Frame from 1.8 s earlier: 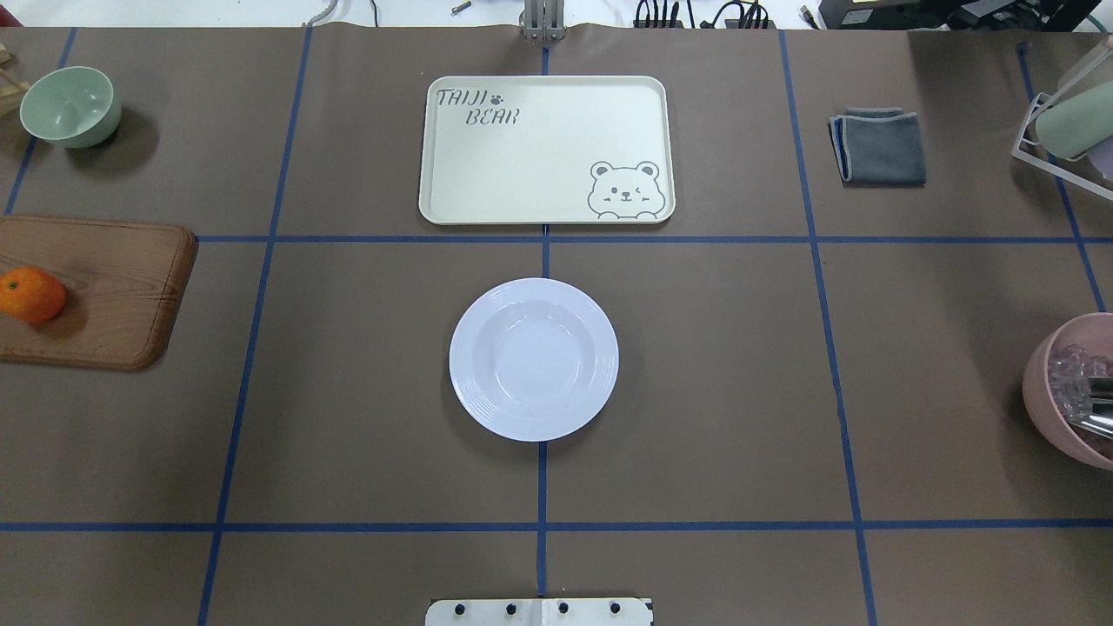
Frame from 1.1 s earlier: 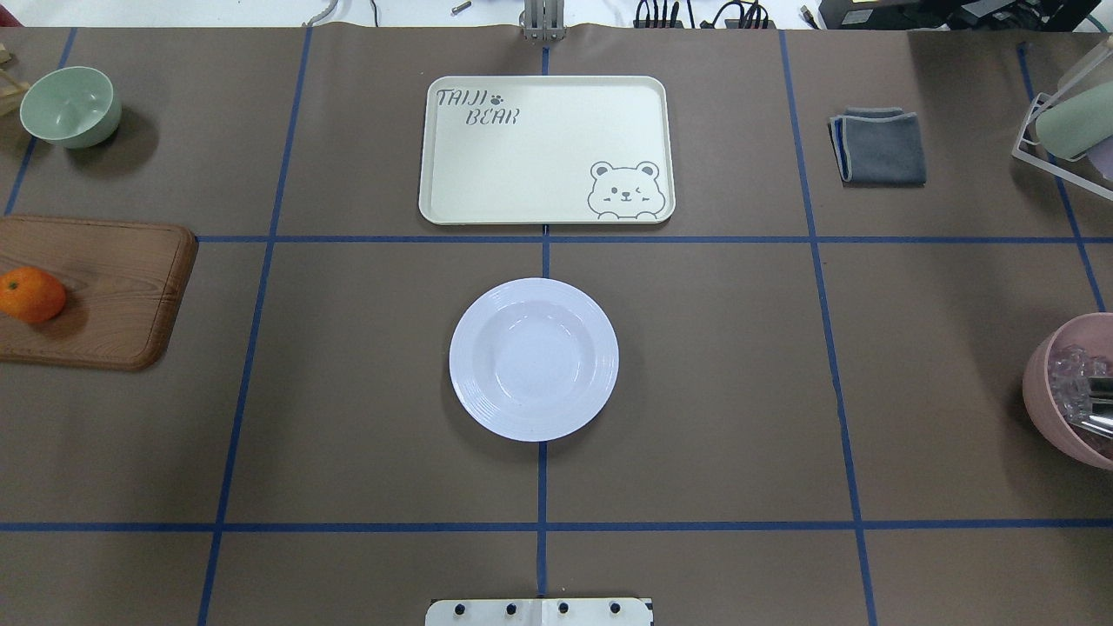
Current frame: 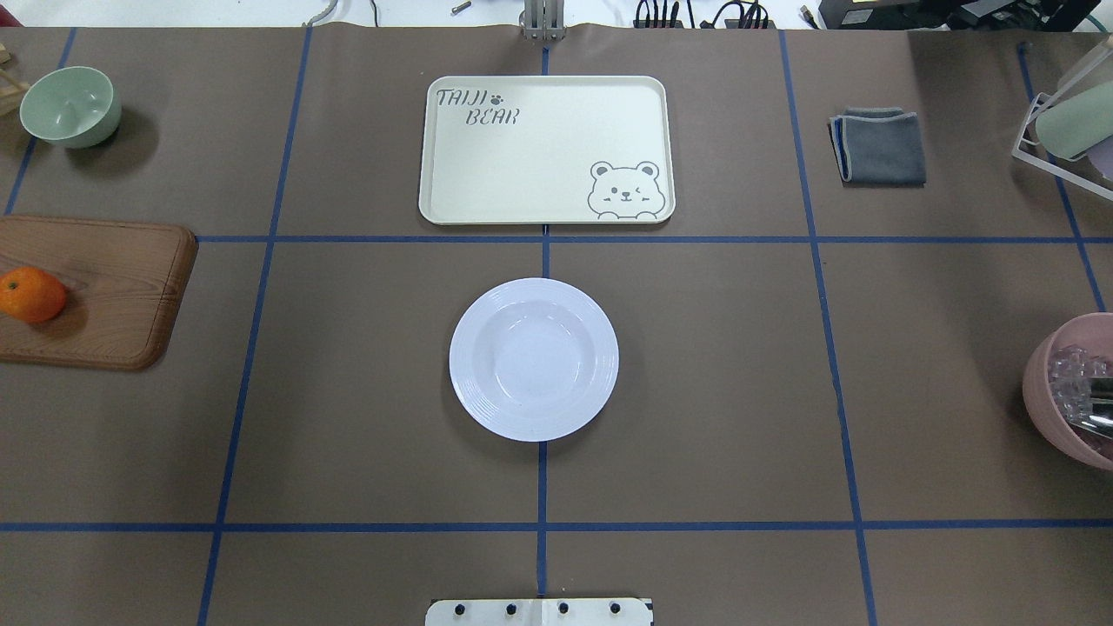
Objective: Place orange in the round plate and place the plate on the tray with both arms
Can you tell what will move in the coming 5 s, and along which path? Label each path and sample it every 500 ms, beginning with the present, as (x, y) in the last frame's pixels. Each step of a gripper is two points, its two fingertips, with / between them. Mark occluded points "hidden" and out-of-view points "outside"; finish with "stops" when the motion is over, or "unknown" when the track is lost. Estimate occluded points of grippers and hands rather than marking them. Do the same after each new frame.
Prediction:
orange: (30, 294) (30, 294) (30, 294) (30, 294) (30, 294) (30, 294) (30, 294) (63, 284) (189, 257) (374, 290) (500, 341)
robot's left gripper: outside outside/(0, 255) outside/(35, 274) outside/(46, 273) outside/(58, 285) outside/(59, 291) (4, 296)/(64, 298) (31, 283)/(80, 284) (159, 256)/(209, 247) (370, 305)/(420, 290) (482, 350)/(533, 339)
robot's right gripper: outside outside (1110, 246)/outside (1109, 246)/outside (1110, 248)/outside (1109, 249)/outside (1109, 249)/outside (1108, 249)/outside (1106, 250)/outside (1088, 252)/outside (1075, 250)/outside

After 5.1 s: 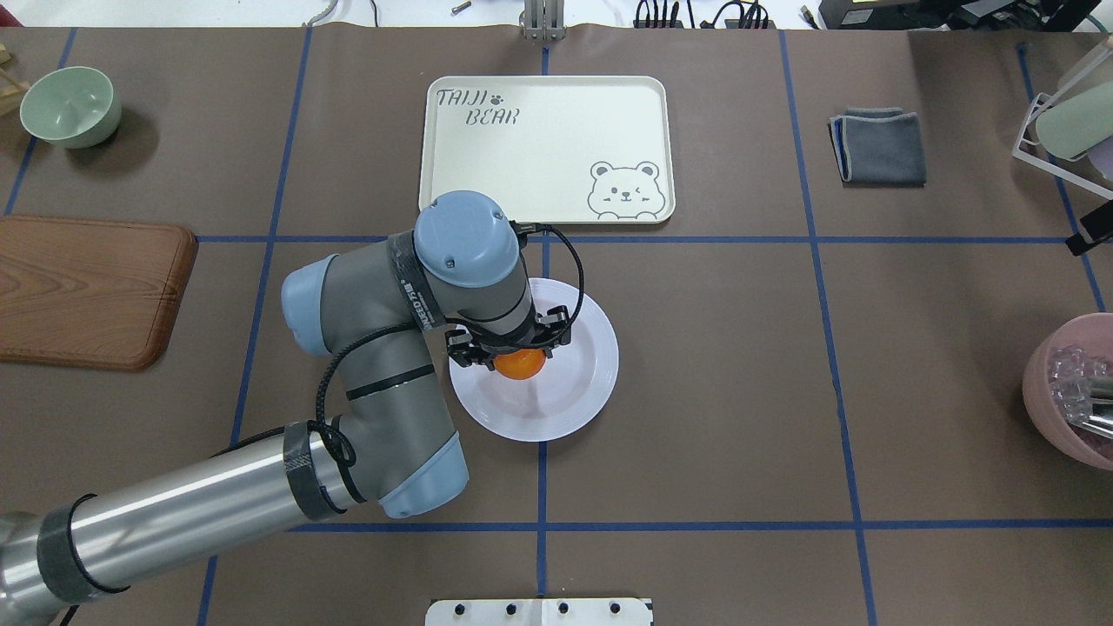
robot's left gripper: (492, 359)/(542, 349) (504, 369)/(554, 360) (508, 369)/(557, 359) (508, 368)/(557, 359) (502, 363)/(565, 352) (477, 333)/(543, 319) (404, 298)/(471, 283) (322, 271)/(390, 259) (295, 262)/(363, 252) stops
robot's right gripper: (1074, 250)/outside (1073, 249)/outside (1072, 250)/outside (1072, 251)/outside (1065, 242)/outside (999, 225)/(1061, 219) (855, 242)/(915, 252) (699, 288)/(754, 312) (626, 300)/(663, 338) (607, 321)/(635, 360) (594, 336)/(622, 373)

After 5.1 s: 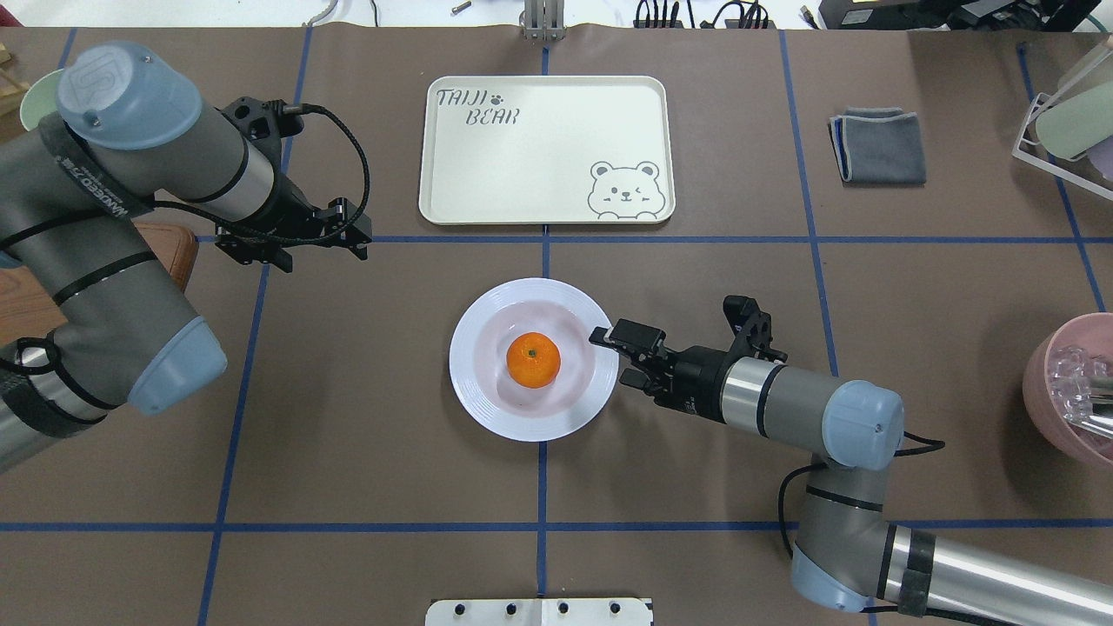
orange: (534, 360) (528, 358) (520, 356) (511, 350) (497, 330) (491, 297) (514, 227) (543, 144) (543, 122) stops
white round plate: (534, 358) (529, 357) (521, 355) (513, 351) (501, 341) (499, 319) (519, 249) (544, 160) (543, 137) stops
robot's left gripper: (293, 262)/(361, 252) (290, 262)/(358, 251) (289, 262)/(357, 251) (289, 262)/(358, 251) (289, 262)/(358, 251) (289, 262)/(357, 252) (286, 263)/(355, 252) (275, 263)/(344, 252) (244, 269)/(314, 256) stops
robot's right gripper: (591, 336)/(619, 374) (575, 337)/(604, 374) (554, 340)/(583, 375) (549, 345)/(573, 374) (552, 353)/(556, 358) (547, 335)/(548, 338) (570, 269)/(571, 272) (582, 179)/(582, 182) (572, 163)/(573, 167) (562, 145)/(572, 185) (563, 136)/(576, 197)

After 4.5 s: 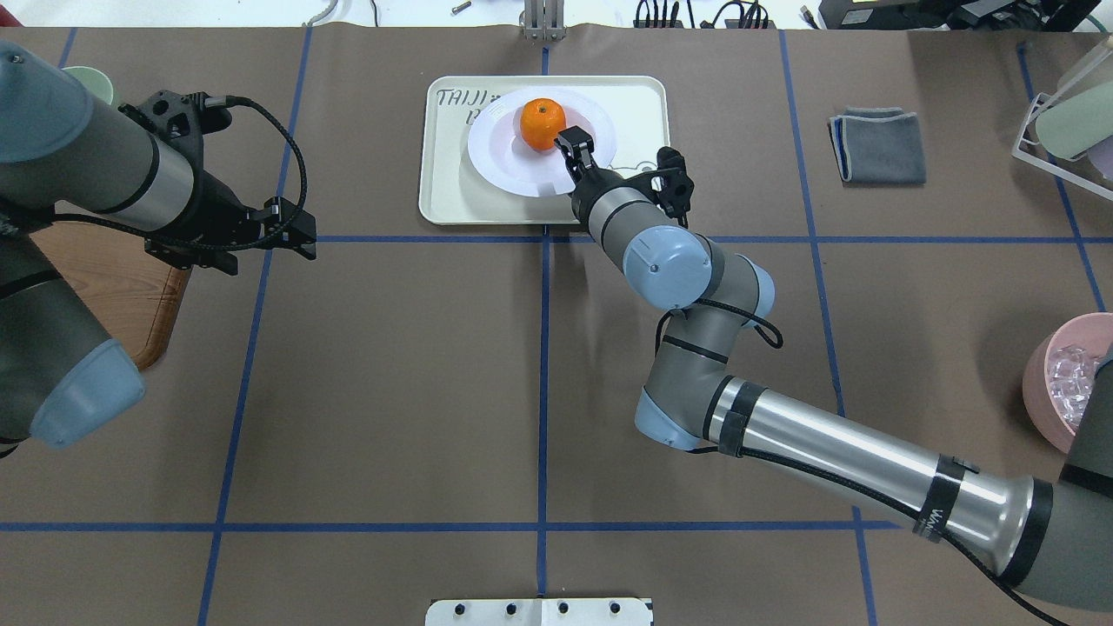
robot's left gripper: (239, 264)/(310, 251) (241, 262)/(312, 249) (236, 260)/(307, 248) (198, 242)/(271, 236) (115, 230)/(189, 234) outside/(59, 216) outside outside outside outside outside
robot's right gripper: (561, 143)/(572, 186) (564, 137)/(578, 198) (610, 153)/(629, 214) (723, 137)/(753, 193) (908, 117)/(950, 158) (1036, 143)/(1090, 158) (1107, 162)/outside outside outside outside outside

